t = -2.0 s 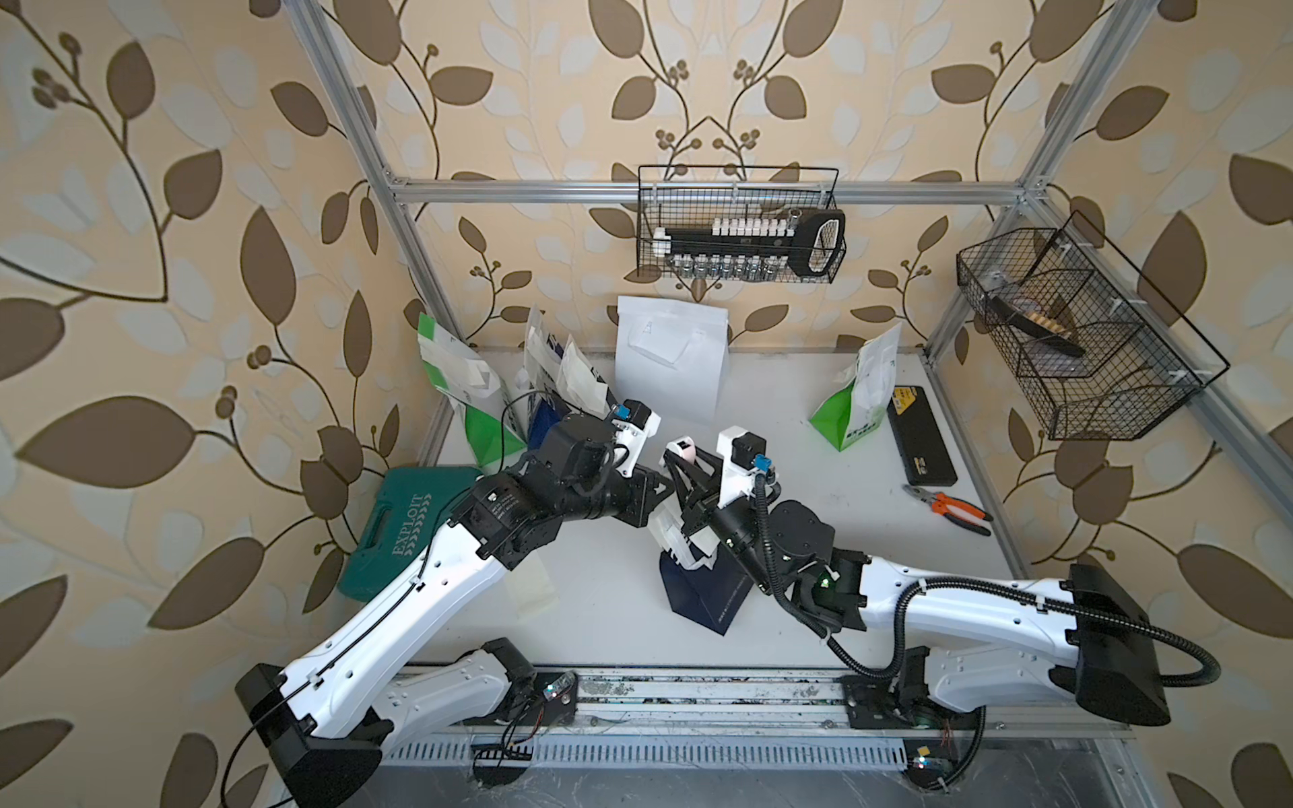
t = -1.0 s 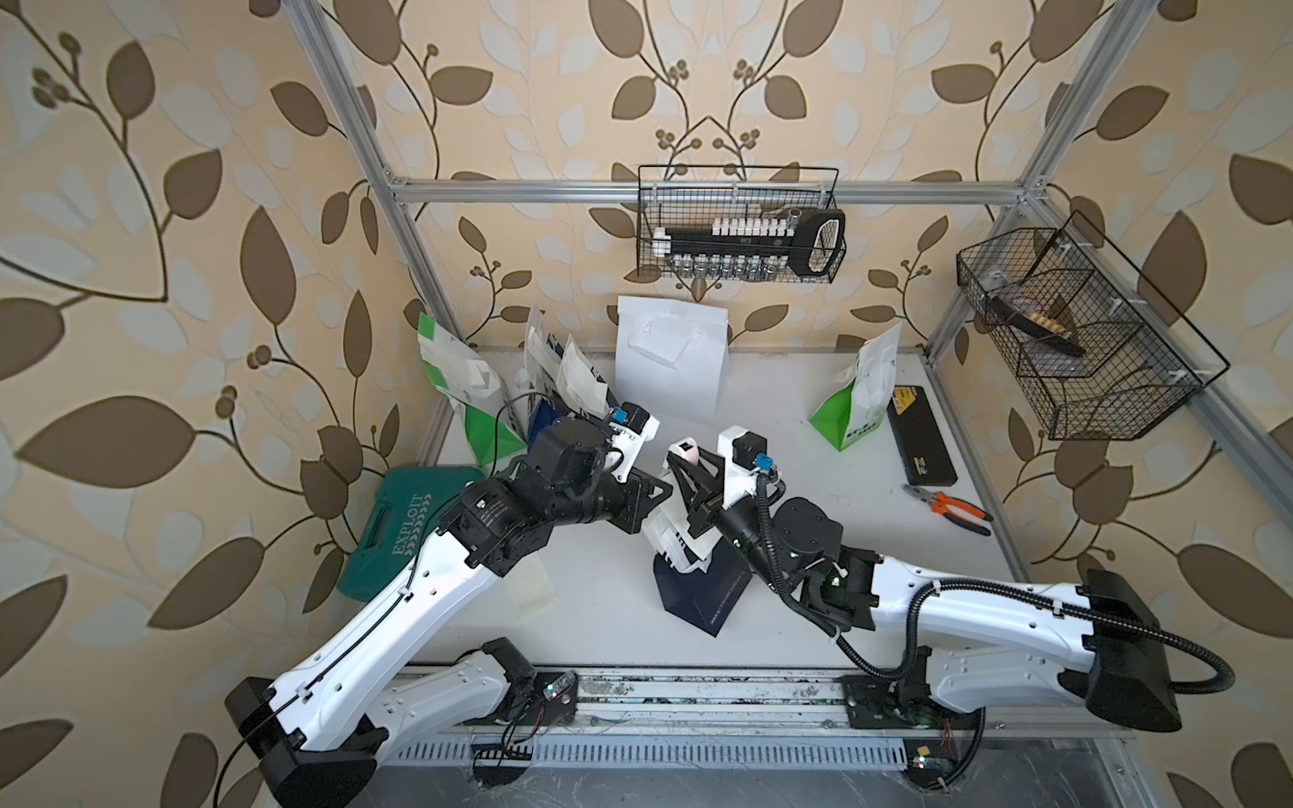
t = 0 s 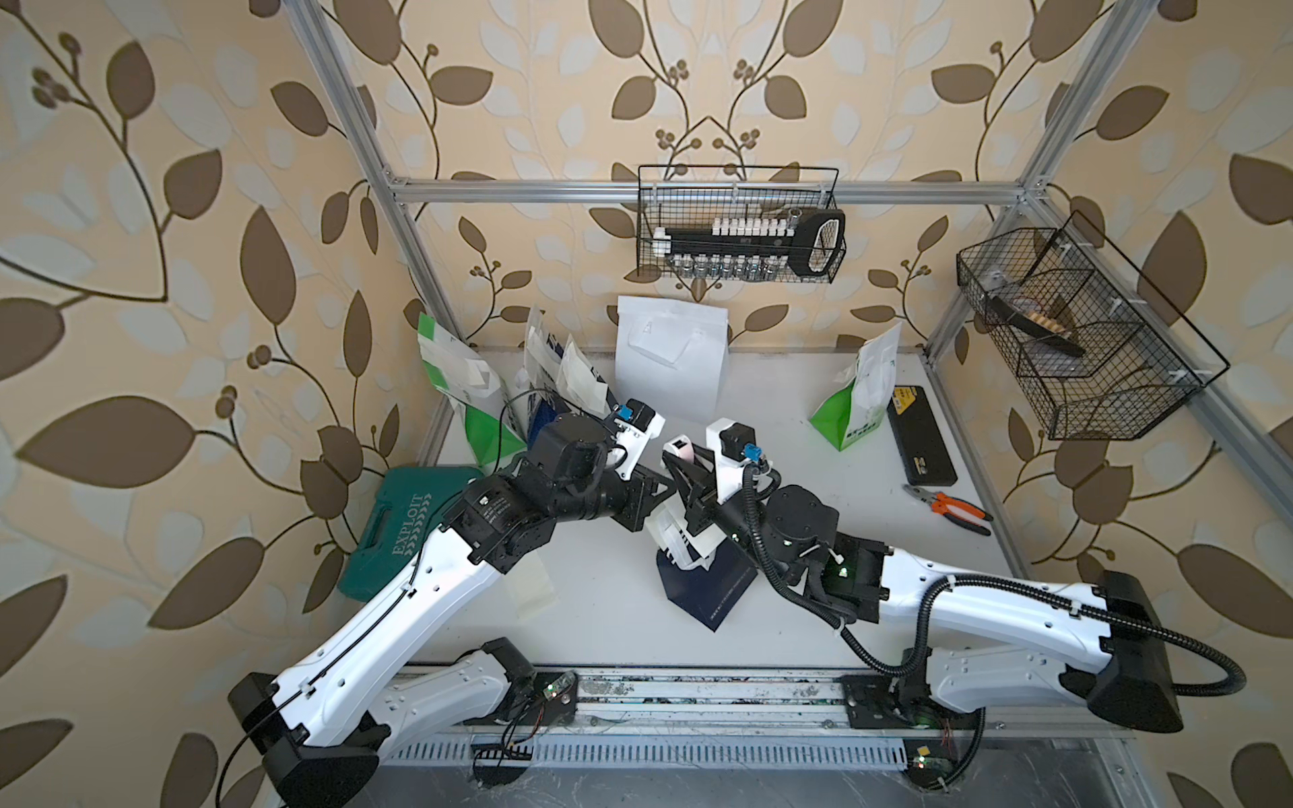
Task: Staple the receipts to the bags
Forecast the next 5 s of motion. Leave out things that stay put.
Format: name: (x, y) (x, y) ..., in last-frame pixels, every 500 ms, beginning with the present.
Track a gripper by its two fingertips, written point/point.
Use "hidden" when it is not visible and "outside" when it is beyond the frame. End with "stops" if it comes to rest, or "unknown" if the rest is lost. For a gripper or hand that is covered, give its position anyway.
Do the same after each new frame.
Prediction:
robot's right gripper: (667, 453)/(679, 447) (664, 456)/(676, 450) (675, 460)/(687, 454) (691, 461)/(703, 454) (693, 452)/(705, 444) (687, 454)/(699, 446) (680, 454)/(692, 446) (676, 446)/(689, 439) (677, 452)/(689, 445) (683, 458)/(695, 452) (683, 464)/(697, 457)

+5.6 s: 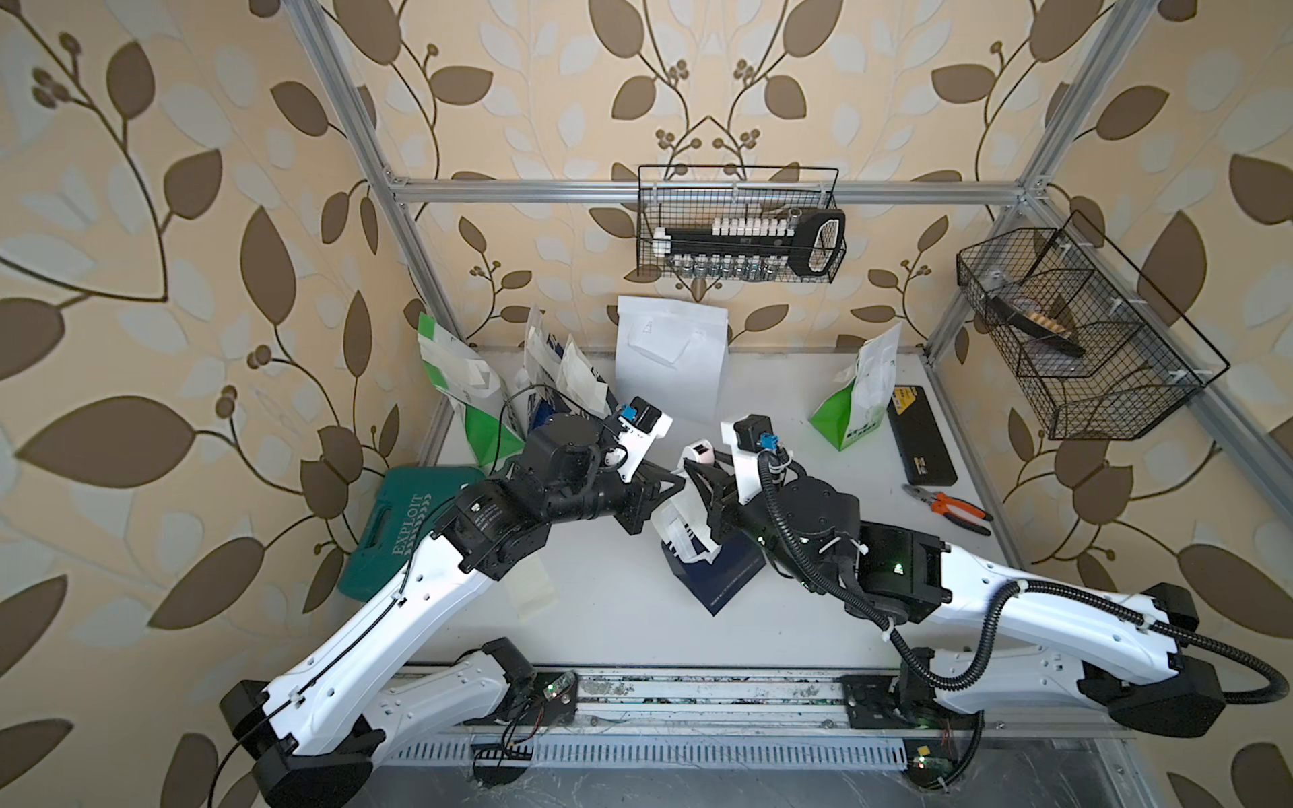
robot's right gripper: (689, 463)/(701, 456) (683, 463)/(695, 456) (686, 471)/(699, 465) (694, 462)/(706, 456) (692, 469)/(705, 463) (694, 460)/(706, 454) (688, 471)/(700, 465) (684, 476)/(697, 470) (671, 489)/(703, 471) (695, 487)/(706, 480) (687, 485)/(698, 478)

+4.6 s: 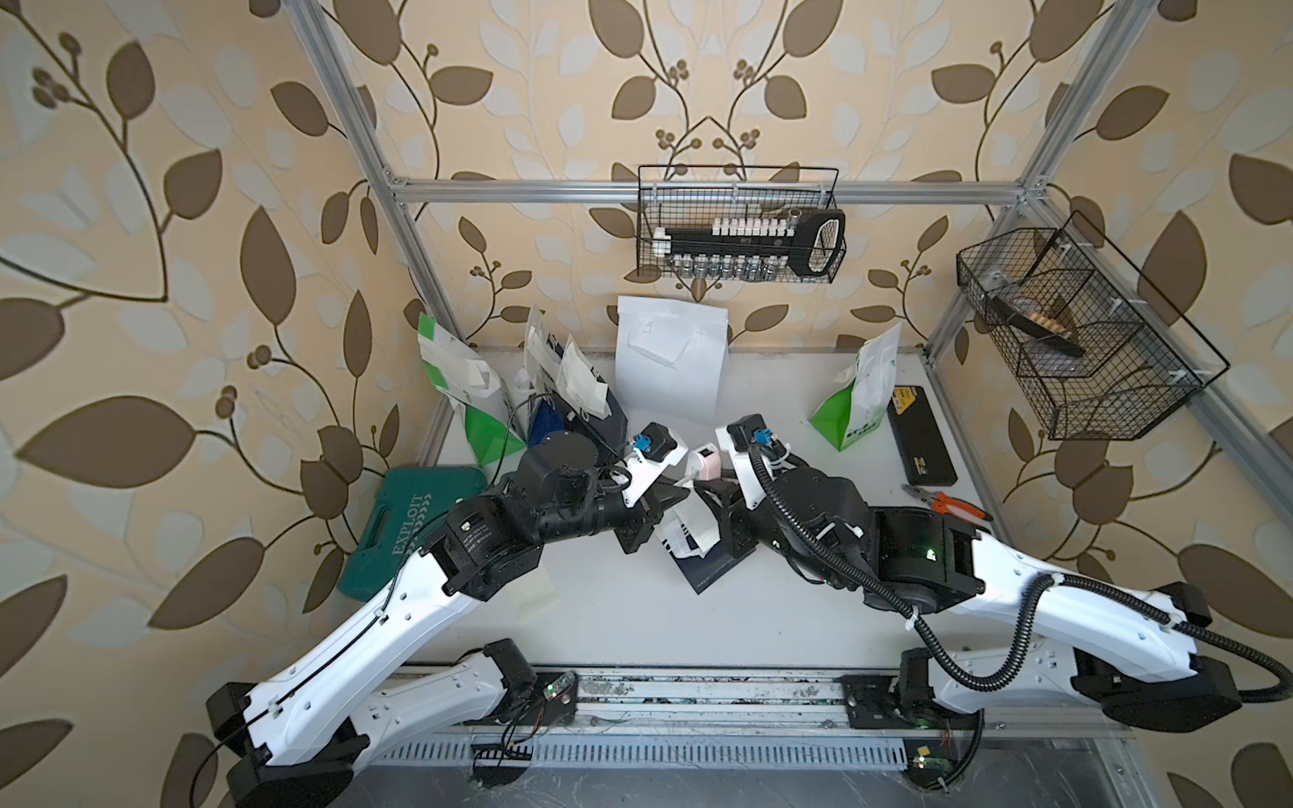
navy and white paper bag: (705, 529) (701, 533) (694, 541) (690, 545) (694, 534) (704, 529) (715, 531) (722, 558) stops
white paper receipt: (693, 519) (687, 521) (684, 525) (679, 530) (679, 525) (685, 523) (695, 528) (702, 552) (707, 564) (716, 564) (725, 564)
small pink stapler: (707, 465) (697, 467) (698, 478) (694, 492) (693, 496) (698, 493) (699, 493) (709, 511) stops
robot's left gripper: (685, 490)/(686, 492) (683, 485)/(684, 487) (678, 491)/(679, 493) (670, 501)/(671, 502) (680, 499)/(681, 500) (683, 489)/(684, 490) (687, 493)/(687, 494) (696, 516)/(697, 517) (701, 522)/(702, 524) stops
robot's right gripper: (698, 484)/(709, 477) (686, 485)/(698, 478) (688, 497)/(700, 489) (682, 512)/(693, 504) (658, 535)/(681, 515) (683, 571)/(715, 534) (736, 558)/(771, 505) (731, 503)/(761, 447) (716, 549)/(719, 482) (703, 552)/(707, 494) (706, 533)/(706, 512)

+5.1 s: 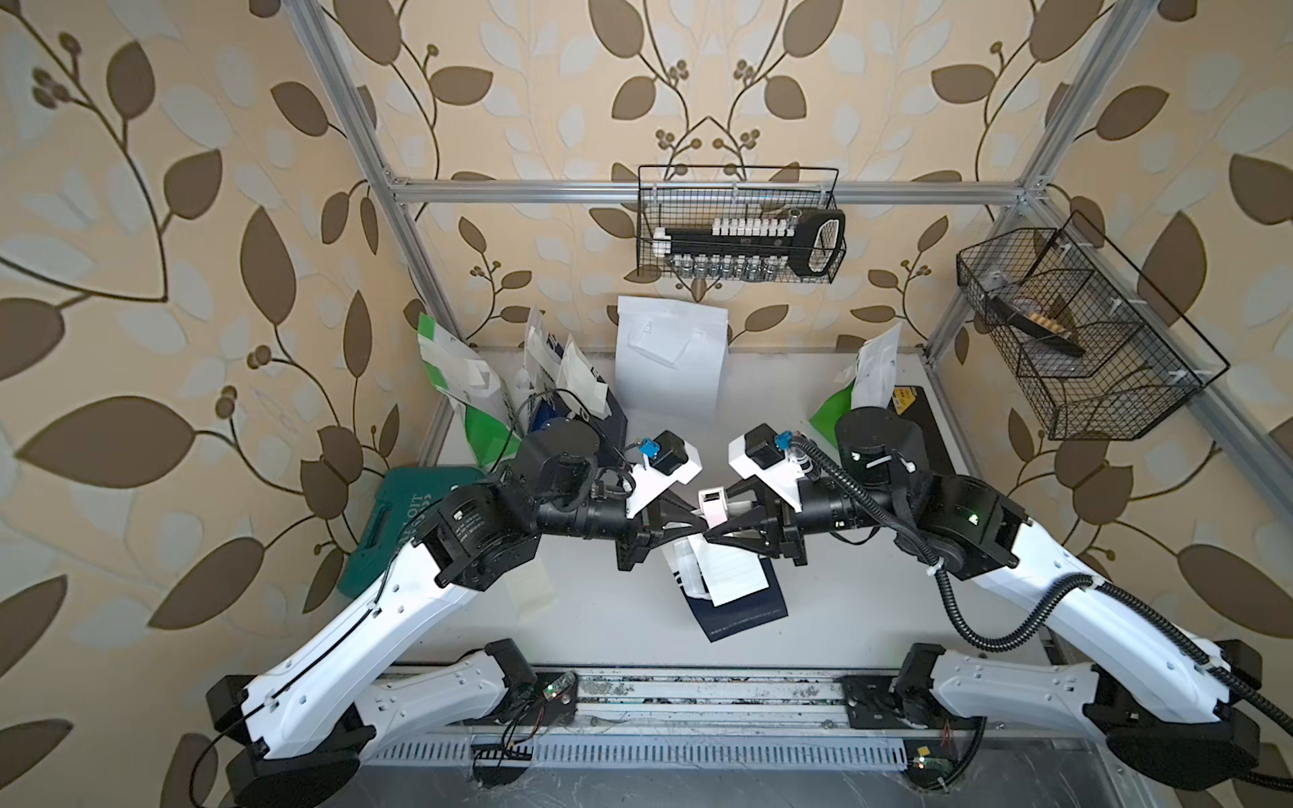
navy and white paper bag: (725, 568) (728, 568) (731, 568) (723, 551) (713, 533) (730, 490) (747, 446) (764, 402) (735, 453) (726, 541) (730, 563)
white paper receipt: (727, 564) (726, 562) (725, 560) (715, 537) (699, 513) (724, 469) (749, 424) (774, 380) (745, 431) (729, 526) (732, 547)
small pink stapler: (715, 513) (714, 509) (713, 505) (707, 481) (697, 457) (750, 454) (803, 451) (857, 448) (855, 461) (824, 481) hidden
robot's left gripper: (707, 524)/(707, 525) (706, 520)/(707, 522) (706, 515)/(706, 517) (699, 488)/(700, 490) (692, 475)/(693, 476) (691, 473)/(692, 474) (724, 432)/(725, 432) (772, 346)/(774, 347) (742, 393)/(744, 394) (708, 489)/(708, 491) (712, 506)/(712, 508)
robot's right gripper: (706, 531)/(707, 509) (703, 534)/(706, 494) (702, 530)/(709, 478) (723, 469)/(750, 424) (682, 466)/(700, 446) (736, 402)/(747, 397) (820, 427)/(831, 425) (849, 452)/(860, 451) (851, 461)/(862, 459) (813, 485)/(823, 484) (799, 504)/(808, 504)

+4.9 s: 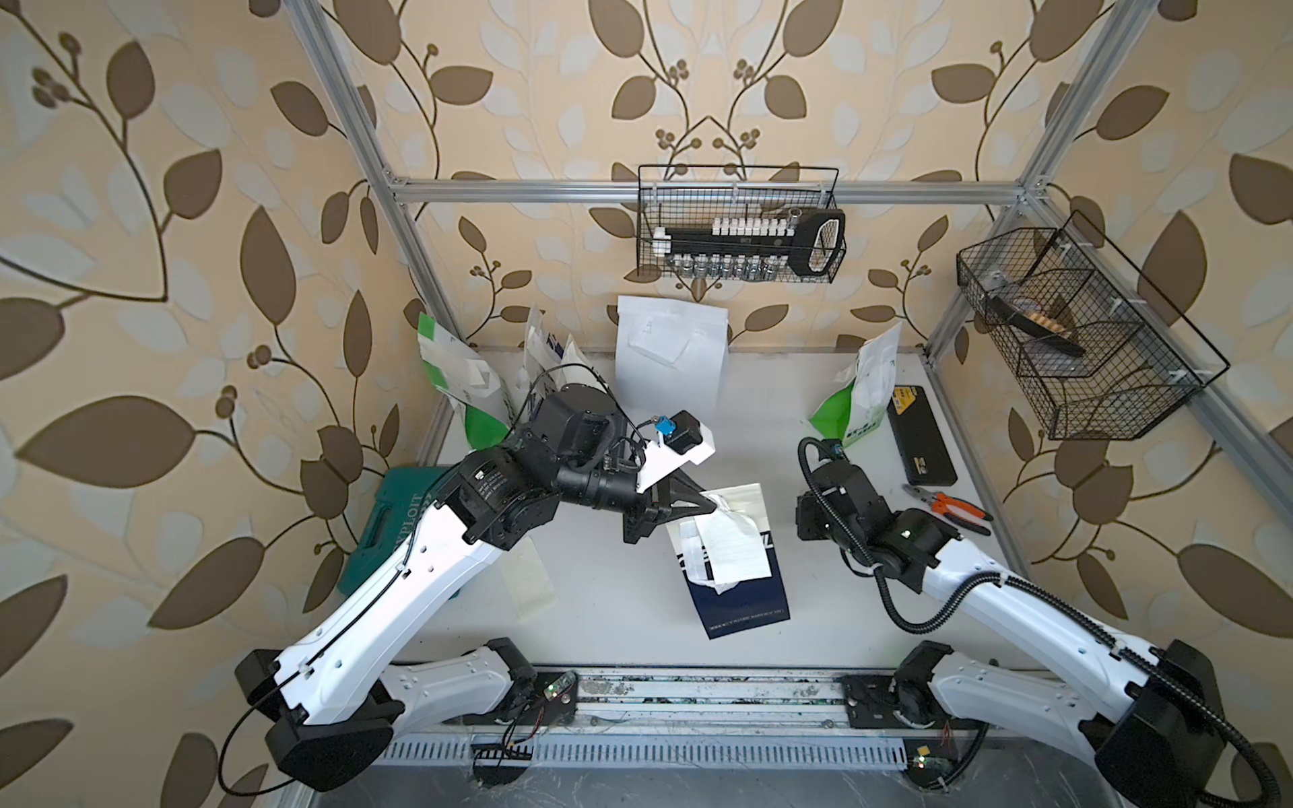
navy and white paper bag: (731, 562) (713, 553) (690, 537) (695, 546) (710, 562) (725, 578) (724, 563) (722, 561) (721, 558) (697, 545) (683, 538)
white paper receipt: (733, 545) (717, 535) (699, 515) (704, 524) (717, 540) (729, 555) (729, 540) (728, 539) (727, 534) (706, 514) (695, 504)
robot's left gripper: (712, 504)/(713, 506) (698, 501)/(699, 503) (683, 483)/(684, 484) (693, 500)/(694, 501) (704, 522)/(705, 523) (709, 514)/(709, 515) (695, 501)/(705, 521) (694, 498)/(698, 511) (696, 498)/(697, 499) (679, 479)/(680, 480) (670, 474)/(671, 475)
robot's right gripper: (802, 502)/(811, 502) (791, 518)/(799, 518) (778, 521)/(803, 521) (774, 470)/(806, 454) (737, 535)/(742, 489) (721, 526)/(723, 503) (727, 504)/(727, 502) (726, 504)/(726, 503) (726, 503)/(726, 501) (754, 473)/(784, 462) (776, 506)/(805, 508)

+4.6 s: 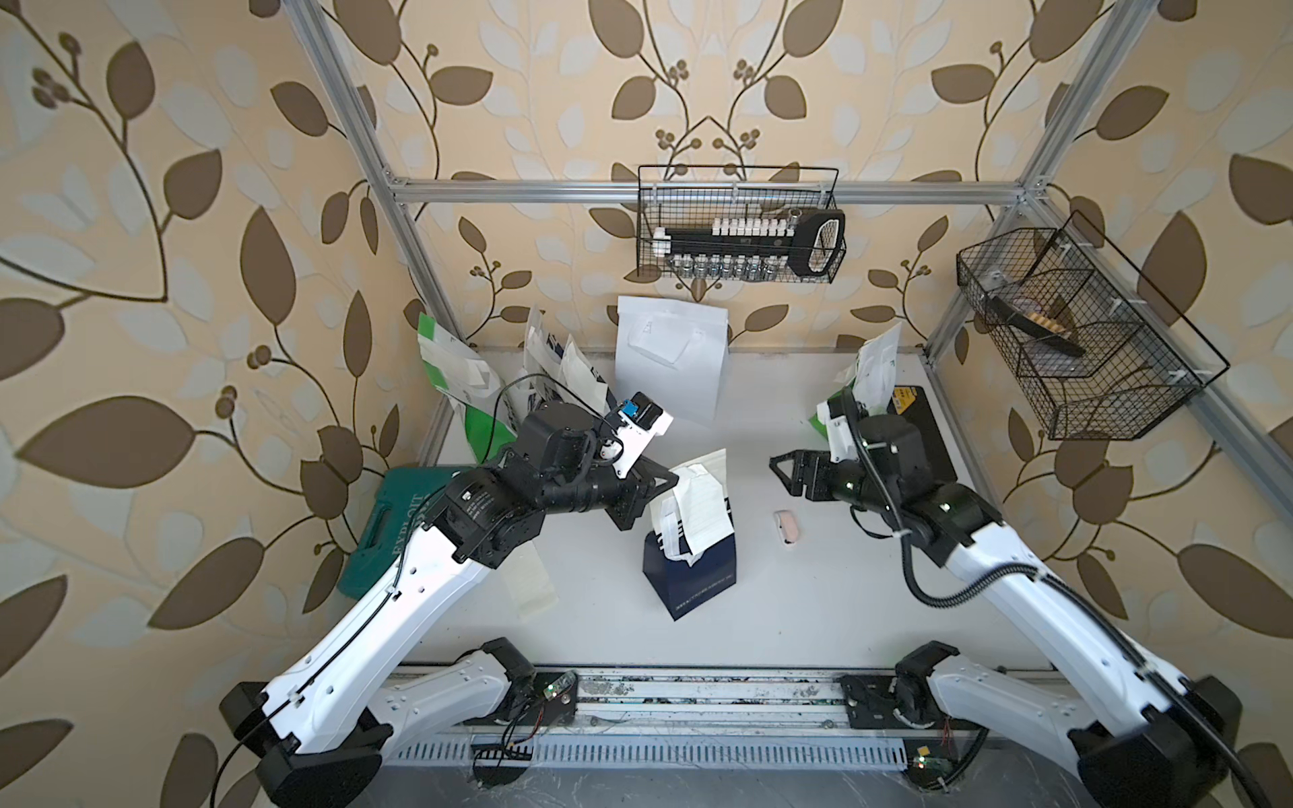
navy and white paper bag: (691, 541) (681, 537) (679, 541) (677, 539) (682, 536) (686, 535) (689, 537) (690, 539) (691, 544) (702, 560) (713, 576)
white paper receipt: (701, 509) (693, 503) (693, 507) (691, 505) (693, 500) (695, 499) (695, 502) (694, 504) (698, 512) (711, 535) (723, 556)
small pink stapler: (788, 525) (788, 525) (788, 525) (790, 491) (718, 428) (677, 424) (677, 427) (682, 433) (689, 450) (699, 481) (709, 507)
robot's left gripper: (674, 478)/(675, 479) (670, 475)/(670, 476) (669, 478)/(670, 479) (667, 477)/(668, 477) (667, 469)/(668, 469) (669, 468)/(670, 469) (668, 467)/(669, 467) (667, 466)/(668, 466) (668, 464)/(669, 465) (674, 480)/(675, 481) (694, 511)/(694, 512)
robot's right gripper: (770, 464)/(804, 464) (774, 505)/(803, 507) (774, 525)/(793, 523) (782, 488)/(794, 486) (717, 398)/(728, 396) (658, 423)/(670, 419) (662, 433)/(674, 428) (665, 431)/(678, 426) (670, 441)/(683, 436) (702, 458)/(740, 427) (715, 516)/(726, 464)

